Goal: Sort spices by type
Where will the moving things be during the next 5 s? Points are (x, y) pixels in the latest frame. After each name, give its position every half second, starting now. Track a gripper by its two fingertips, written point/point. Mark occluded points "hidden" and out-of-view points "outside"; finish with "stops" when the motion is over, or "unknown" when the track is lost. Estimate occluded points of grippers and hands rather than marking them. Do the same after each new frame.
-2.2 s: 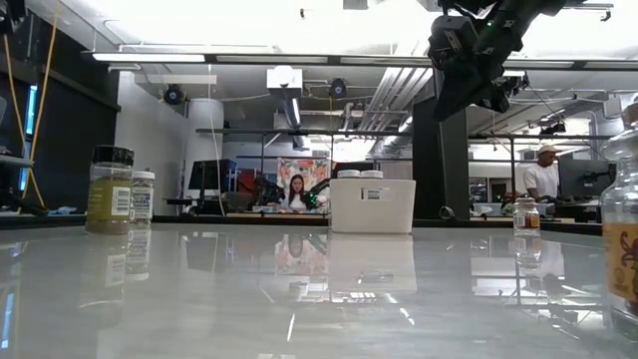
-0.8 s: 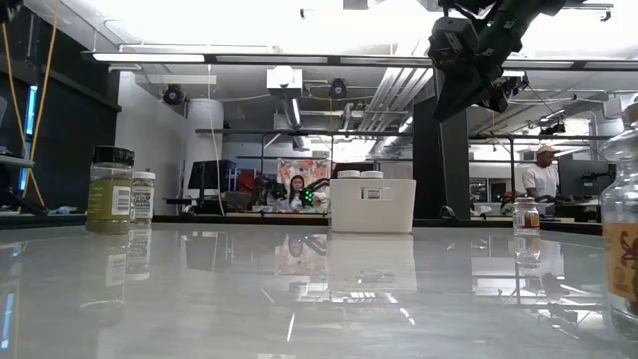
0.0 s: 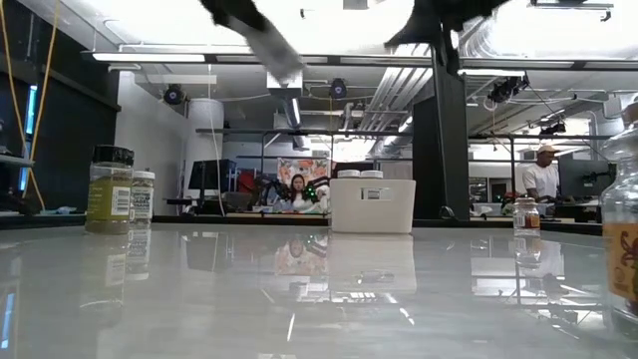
clear spice jar with white cap: (272, 50) (337, 130) (346, 176) (346, 197) stops
robot's left gripper: (272, 43)/(274, 36) (351, 128)/(357, 126) (340, 168)/(345, 171) (341, 174)/(347, 180) (351, 153)/(357, 158) (296, 142)/(305, 134) (269, 90)/(274, 66) (255, 76)/(256, 74) (252, 63)/(252, 63) (247, 68)/(247, 68) (242, 77)/(242, 77)
robot's right gripper: (385, 43)/(385, 43) outside outside outside outside (385, 12)/(385, 12) (353, 120)/(353, 120) (345, 164)/(345, 164) (348, 159)/(348, 159) (336, 166)/(336, 166) (341, 168)/(341, 168)

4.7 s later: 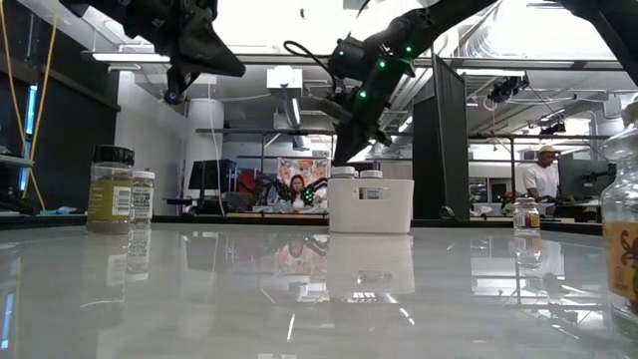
robot's left gripper: (244, 73)/(244, 73) (241, 79)/(241, 79) (239, 83)/(239, 83) (226, 98)/(226, 98) (228, 97)/(228, 97) (229, 98)/(229, 98) (228, 100)/(228, 100) (228, 100)/(228, 100) (229, 68)/(229, 68) (213, 87)/(217, 85) (171, 131)/(196, 132)
robot's right gripper: (337, 166)/(337, 166) (342, 168)/(342, 168) (343, 166)/(343, 166) (336, 151)/(336, 151) (349, 184)/(349, 184) (336, 184)/(336, 184) (341, 195)/(341, 195) (343, 192)/(343, 192) (335, 147)/(335, 147) (367, 64)/(367, 64) (386, 76)/(386, 76)

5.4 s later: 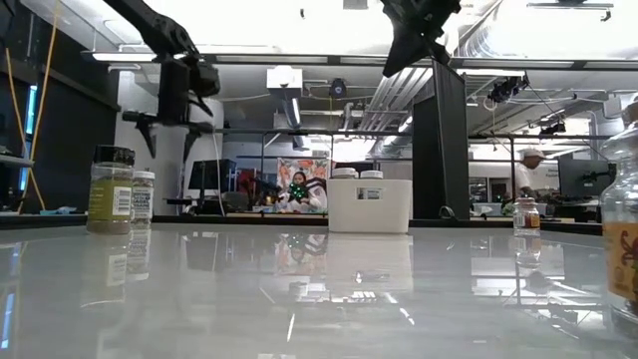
bagel seasoning jar with white cap: (141, 197) (141, 197) (141, 197) (141, 197) (141, 197) (141, 197) (141, 197) (143, 197) (161, 198) (203, 198) (213, 196)
robot's left gripper: (153, 155)/(181, 160) (143, 157)/(172, 164) (138, 152)/(166, 160) (156, 143)/(173, 148) (149, 141)/(149, 141) (145, 156)/(145, 156) (139, 164)/(139, 164) (138, 168)/(138, 168) (161, 171)/(161, 171) (212, 172)/(212, 172) (236, 158)/(236, 158)

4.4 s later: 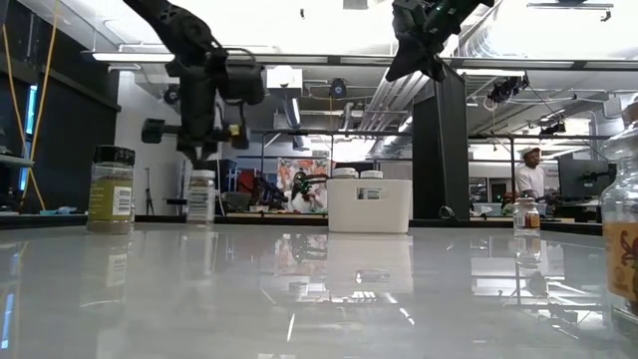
bagel seasoning jar with white cap: (201, 198) (211, 196) (221, 194) (230, 192) (251, 207) (271, 217) (281, 218) (281, 218) (281, 218) (281, 218) (285, 214)
robot's left gripper: (200, 172)/(200, 172) (236, 166)/(236, 166) (239, 105)/(239, 105) (232, 88)/(248, 68) (223, 159)/(256, 141) (249, 132)/(281, 115) (273, 157)/(284, 152) (309, 191)/(306, 191) (291, 203)/(284, 206) (265, 220)/(254, 226) (263, 223)/(256, 228)
robot's right gripper: (388, 80)/(388, 80) (387, 79)/(387, 79) (386, 79)/(386, 79) (387, 79)/(387, 79) (390, 82)/(390, 82) (391, 82)/(391, 82) (399, 87)/(399, 87) (404, 90)/(404, 90) stops

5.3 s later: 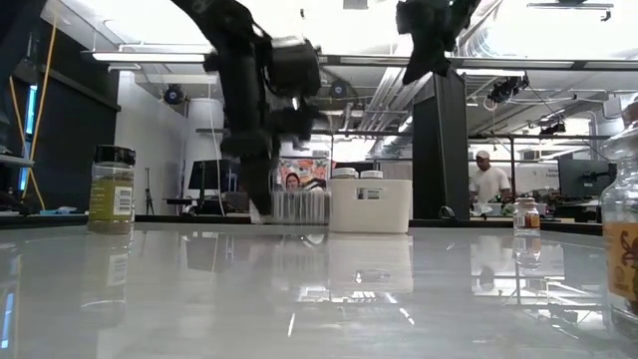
bagel seasoning jar with white cap: (291, 207) (295, 130) (301, 65) (309, 48) (317, 37) (326, 24) (337, 4) hidden hidden hidden hidden
robot's left gripper: (269, 206)/(266, 209) (273, 84)/(273, 84) (280, 69)/(282, 73) (291, 41)/(294, 49) (299, 36)/(303, 43) (280, 34)/(286, 48) outside outside outside outside outside
robot's right gripper: (406, 81)/(406, 81) (379, 38)/(378, 51) (329, 15)/(344, 51) (325, 3)/(340, 45) (324, 8)/(335, 40) (347, 16)/(355, 37) outside/(369, 5) outside outside outside outside

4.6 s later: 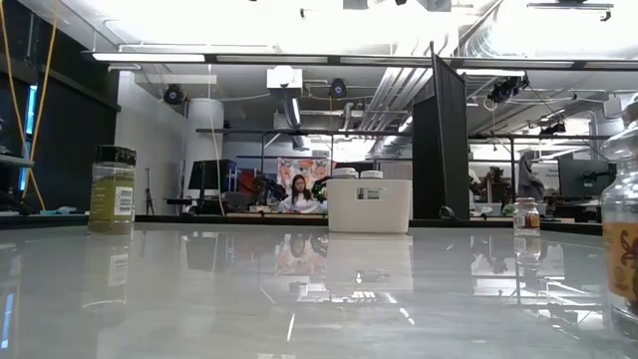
bagel seasoning jar with white cap: hidden hidden hidden hidden (306, 1) (350, 68) (374, 137) (368, 178) (364, 189) (363, 192) (362, 195)
robot's left gripper: outside outside outside outside (309, 1)/outside (357, 69)/(363, 63) (369, 148)/(373, 148) (360, 170)/(362, 173) (356, 175)/(358, 177) (355, 174)/(360, 176) (343, 129)/(346, 129)
robot's right gripper: outside outside outside outside outside outside outside/(412, 2) outside/(408, 8) outside/(400, 22) stops

